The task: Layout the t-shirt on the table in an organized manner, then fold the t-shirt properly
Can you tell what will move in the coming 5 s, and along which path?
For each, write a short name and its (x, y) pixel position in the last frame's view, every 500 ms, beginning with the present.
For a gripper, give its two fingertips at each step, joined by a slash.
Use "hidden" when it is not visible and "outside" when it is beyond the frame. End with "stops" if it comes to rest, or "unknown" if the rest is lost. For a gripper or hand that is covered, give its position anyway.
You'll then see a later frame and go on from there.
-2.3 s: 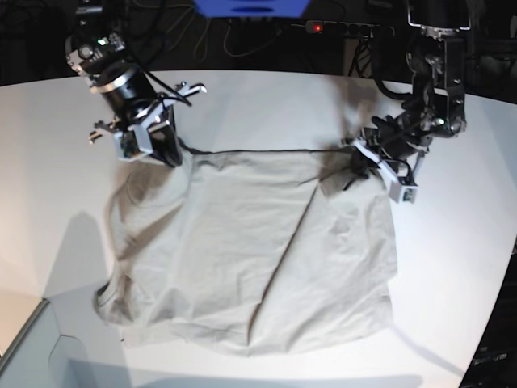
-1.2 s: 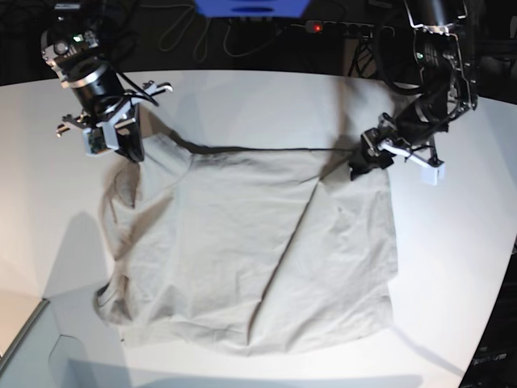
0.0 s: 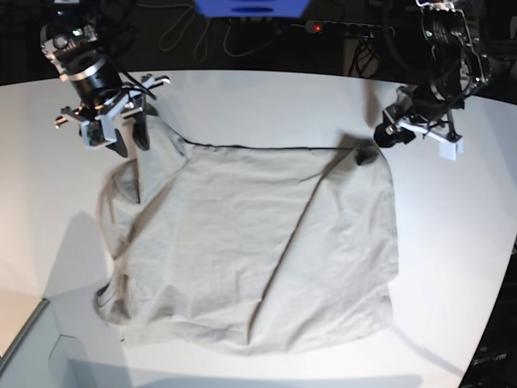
light grey t-shirt: (251, 246) (251, 246) (252, 245) (261, 240) (273, 229) (275, 227) (275, 227) (271, 224) (268, 214) (267, 207) (268, 227)
robot's left gripper: (399, 129)/(382, 140) (382, 146)/(362, 156) (381, 161)/(380, 162) (418, 168)/(418, 168) (464, 178)/(463, 178) (470, 186)/(469, 186) (470, 183)/(469, 183) (459, 169)/(458, 170) (455, 145)/(454, 145) (473, 153)/(472, 153) (474, 198)/(473, 199)
robot's right gripper: (147, 146)/(128, 152) (147, 142)/(129, 148) (129, 139)/(111, 144) (145, 130)/(113, 136) (161, 136)/(131, 140) (158, 129)/(131, 130) (174, 129)/(163, 130) (115, 108)/(114, 108) (77, 96)/(76, 96) (74, 83)/(73, 82) (76, 158)/(75, 158)

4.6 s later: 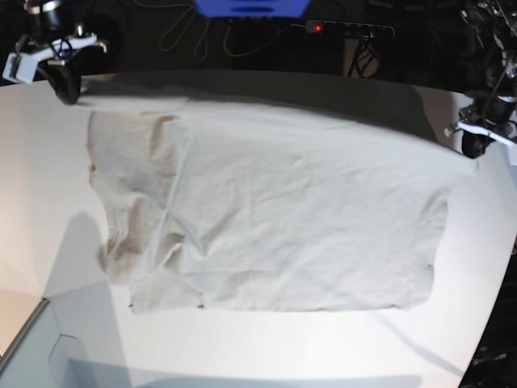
light grey t-shirt: (267, 206) (269, 227) (273, 227) (274, 227) (274, 227) (274, 227) (274, 227) (274, 228) (273, 237) (273, 245) (270, 237)
robot's left gripper: (471, 154)/(469, 155) (469, 195)/(468, 196) (459, 197)/(458, 198) (455, 206)/(451, 208) (472, 190)/(435, 208) (463, 172)/(432, 193) (444, 183)/(443, 184) (445, 183)/(444, 184) (449, 183)/(448, 184) (466, 215)/(464, 216) (476, 214)/(475, 215)
robot's right gripper: (72, 101)/(71, 100) (77, 178)/(76, 178) (103, 227)/(102, 227) (119, 221)/(118, 222) (103, 195)/(82, 194) (107, 157)/(86, 157) (91, 142)/(71, 140) (126, 146)/(101, 146) (90, 157)/(88, 157) (74, 214)/(71, 214) (59, 211)/(56, 211)

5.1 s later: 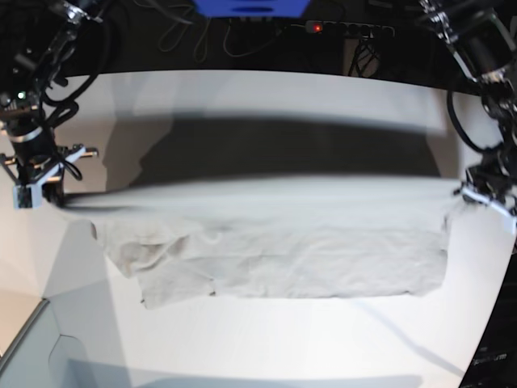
light grey t-shirt: (270, 236) (263, 194) (263, 189) (263, 184) (263, 182) (263, 182) (263, 182) (263, 182) (263, 182) (261, 178) (260, 168)
robot's left gripper: (470, 197)/(469, 197) (455, 149)/(454, 150) (452, 129)/(450, 130) (471, 117)/(449, 129) (503, 178)/(482, 195) (457, 260)/(435, 273) (460, 248)/(438, 263) (455, 228)/(433, 242) (441, 234)/(439, 234) (437, 237)/(436, 237) (451, 227)/(450, 228)
robot's right gripper: (59, 200)/(57, 200) (85, 116)/(83, 116) (97, 91)/(94, 91) (99, 90)/(84, 92) (65, 128)/(49, 127) (61, 198)/(44, 198) (90, 237)/(74, 237) (117, 255)/(102, 257) (123, 240)/(109, 242) (102, 245)/(101, 245) (83, 205)/(82, 205)

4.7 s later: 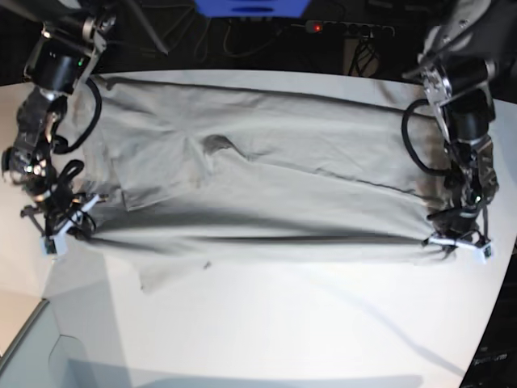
light grey t-shirt: (260, 176) (259, 163) (258, 154) (258, 154) (258, 154) (258, 154) (258, 154) (258, 155) (258, 170) (259, 180) (259, 166)
robot's left gripper: (449, 246)/(448, 246) (447, 200)/(446, 200) (455, 186)/(438, 198) (472, 213)/(455, 226) (453, 225)/(436, 239) (439, 228)/(439, 228) (434, 228)/(433, 228) (434, 227)/(434, 228) (445, 249)/(445, 250) (450, 277)/(449, 278) (451, 250)/(451, 251)
robot's right gripper: (89, 237)/(88, 237) (81, 178)/(79, 178) (86, 161)/(75, 162) (69, 189)/(56, 190) (71, 207)/(59, 207) (96, 240)/(81, 241) (154, 228)/(132, 235) (152, 222)/(132, 229) (132, 264)/(131, 265) (120, 282)/(118, 282) (127, 217)/(126, 218)

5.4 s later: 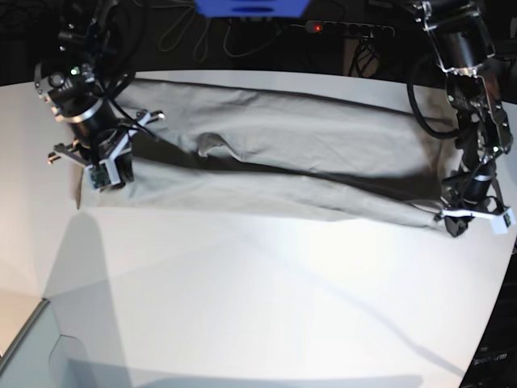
light grey t-shirt: (257, 152) (256, 146) (254, 143) (252, 142) (251, 140) (250, 140) (250, 140) (250, 140) (249, 139) stops
robot's left gripper: (455, 232)/(455, 233) (468, 206)/(467, 207) (460, 183)/(459, 183) (461, 178)/(457, 182) (474, 179)/(460, 191) (476, 168)/(452, 190) (470, 158)/(446, 181) stops
robot's right gripper: (131, 179)/(129, 180) (120, 168)/(118, 169) (131, 136)/(130, 136) (126, 129)/(124, 130) (121, 120)/(119, 121) (87, 138)/(60, 140) (108, 133)/(81, 137) (123, 109)/(98, 112) (103, 116)/(102, 117) (123, 105)/(122, 105) (150, 85)/(148, 85)

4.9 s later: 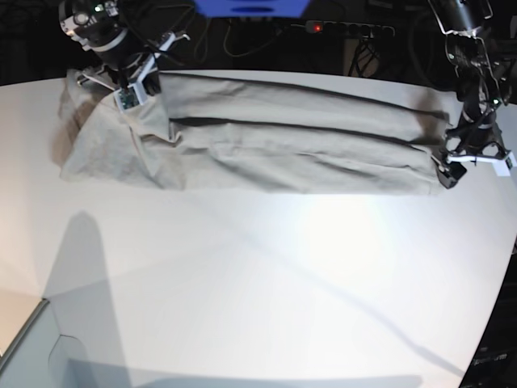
robot's left gripper: (471, 161)/(448, 184) (471, 161)/(448, 184) (471, 161)/(448, 184) (471, 162)/(448, 184) (471, 162)/(448, 184) (472, 162)/(448, 184) (472, 162)/(448, 184) (472, 162)/(448, 184) (472, 161)/(448, 183) (471, 161)/(448, 184) (455, 152)/(431, 174)
robot's right gripper: (156, 89)/(154, 90) (148, 80)/(147, 81) (130, 86)/(122, 89) (80, 99)/(61, 102) (107, 103)/(80, 108) (134, 99)/(112, 105) (114, 111)/(112, 112) (110, 143)/(108, 143) (108, 162)/(94, 168) (112, 148)/(88, 155) (144, 133)/(122, 138)

